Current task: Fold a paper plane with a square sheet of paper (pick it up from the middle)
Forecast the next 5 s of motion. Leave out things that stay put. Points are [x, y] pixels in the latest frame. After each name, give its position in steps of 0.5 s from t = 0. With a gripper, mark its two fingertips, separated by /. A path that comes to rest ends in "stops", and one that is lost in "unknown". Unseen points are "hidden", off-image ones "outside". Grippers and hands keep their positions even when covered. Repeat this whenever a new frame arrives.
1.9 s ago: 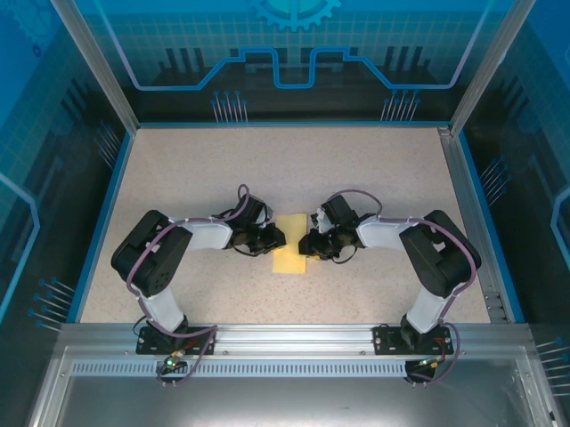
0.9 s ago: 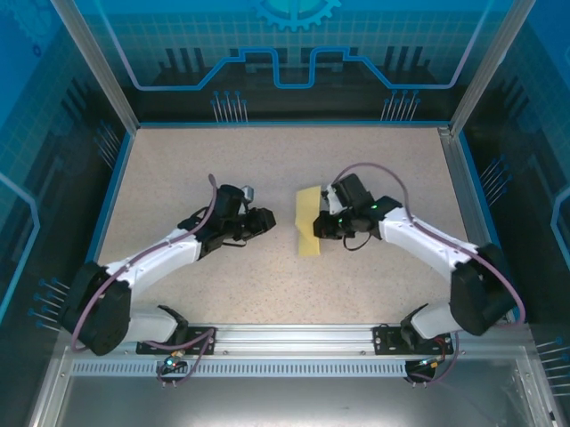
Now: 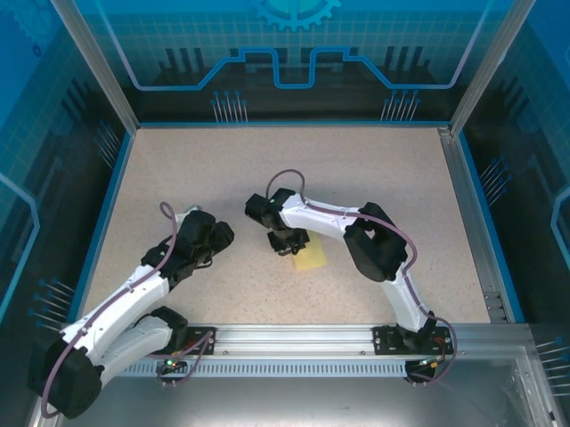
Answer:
robot's left gripper: [213, 239]/[226, 231] [242, 239]/[254, 232] [284, 233]/[294, 228] [285, 236]/[295, 231] [286, 236]/[296, 232] [286, 236]/[296, 232] [292, 234]/[300, 230] [290, 240]/[298, 237] stops
robot's right gripper: [292, 251]/[297, 249] [294, 235]/[303, 235] [309, 228]/[316, 229] [310, 236]/[316, 237] [309, 248]/[315, 249] [313, 246]/[320, 247] [315, 239]/[323, 240] [314, 243]/[321, 244] [310, 244]/[318, 246] [304, 237]/[311, 240] [303, 228]/[310, 231]

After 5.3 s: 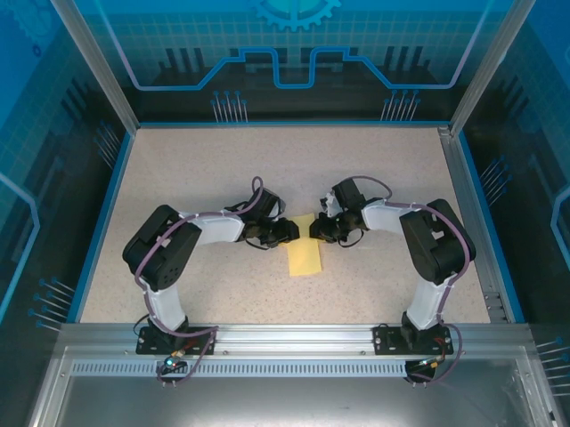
robot's left gripper: [289, 241]/[298, 238] [299, 252]/[314, 259] [300, 267]/[316, 281] [300, 263]/[315, 276] [305, 263]/[307, 265] [307, 264]/[307, 264] [306, 262]/[306, 262] [303, 259]/[303, 259] [296, 255]/[296, 255] stops
robot's right gripper: [310, 237]/[312, 238] [310, 238]/[311, 238] [310, 238]/[310, 238] [309, 238]/[310, 238] [310, 238]/[311, 239] [312, 238]/[316, 239] [313, 224]/[316, 225] [308, 232]/[310, 233] stops

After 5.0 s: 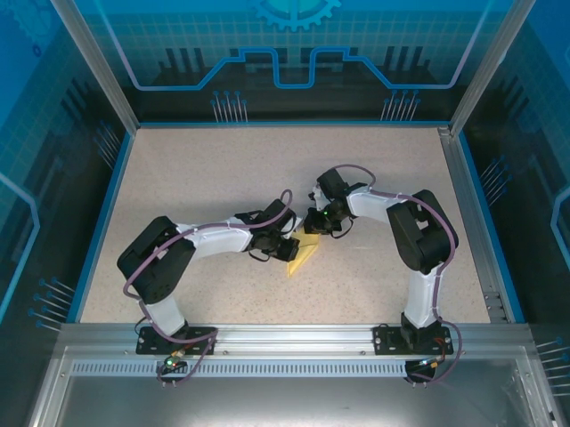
robot's right gripper: [307, 233]/[309, 233] [307, 233]/[310, 233] [307, 233]/[310, 233] [306, 233]/[310, 233] [306, 232]/[310, 233] [309, 227]/[314, 228] [306, 249]/[309, 249] [304, 248]/[306, 249] [303, 227]/[306, 227] [306, 233]/[308, 233] [306, 233]/[308, 233]

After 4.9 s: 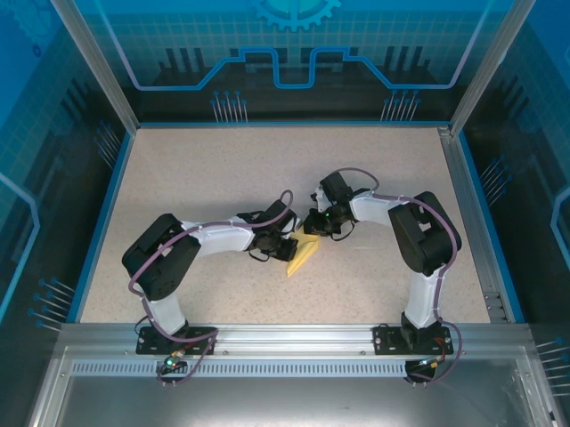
robot's right gripper: [306, 233]/[308, 233] [309, 232]/[312, 233] [303, 245]/[305, 245] [302, 248]/[305, 249] [305, 253]/[307, 253] [308, 245]/[311, 246] [311, 245]/[313, 246] [313, 243]/[315, 243] [310, 238]/[313, 239] [305, 248]/[307, 249] [305, 248]/[307, 249]

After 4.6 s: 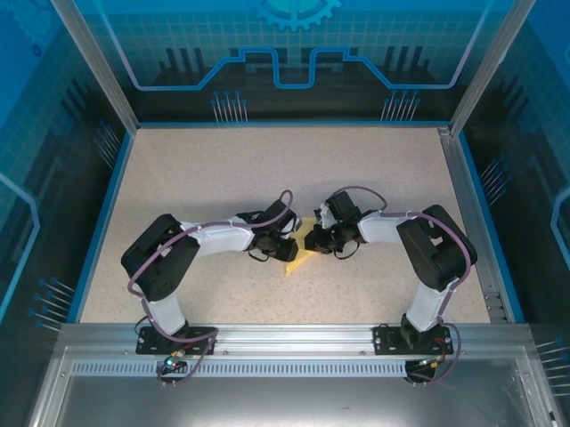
robot's left gripper: [287, 253]/[292, 255] [289, 243]/[296, 244] [300, 259]/[304, 258] [295, 267]/[299, 266] [293, 268]/[297, 268] [289, 272]/[292, 271] [284, 280]/[288, 279] [294, 257]/[299, 256] [290, 268]/[293, 267] stops
robot's right gripper: [305, 248]/[307, 249] [305, 248]/[307, 249] [305, 248]/[308, 249] [306, 248]/[308, 249] [306, 248]/[308, 249] [306, 248]/[308, 249] [306, 248]/[308, 249] [306, 248]/[308, 249] [306, 247]/[309, 248] [302, 248]/[302, 248] [297, 259]/[297, 259]

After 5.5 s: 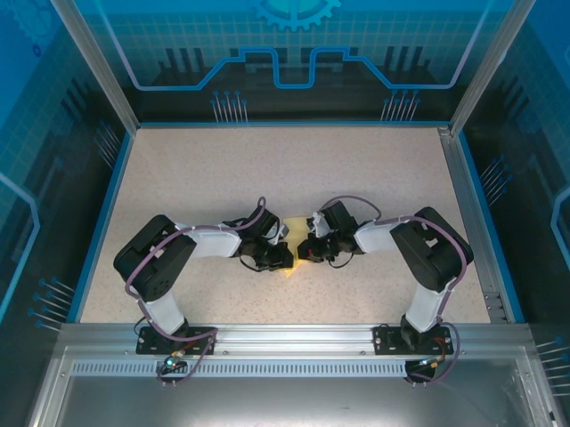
robot's left gripper: [289, 268]/[291, 268] [289, 268]/[291, 268] [289, 268]/[291, 268] [289, 268]/[291, 267] [286, 267]/[291, 265] [306, 255]/[311, 253] [299, 265]/[302, 263] [291, 267]/[295, 266] [283, 272]/[287, 271] [288, 267]/[294, 266] [283, 275]/[287, 274]
robot's right gripper: [297, 257]/[297, 257] [311, 240]/[312, 240] [317, 232]/[318, 233] [304, 246]/[306, 246] stops

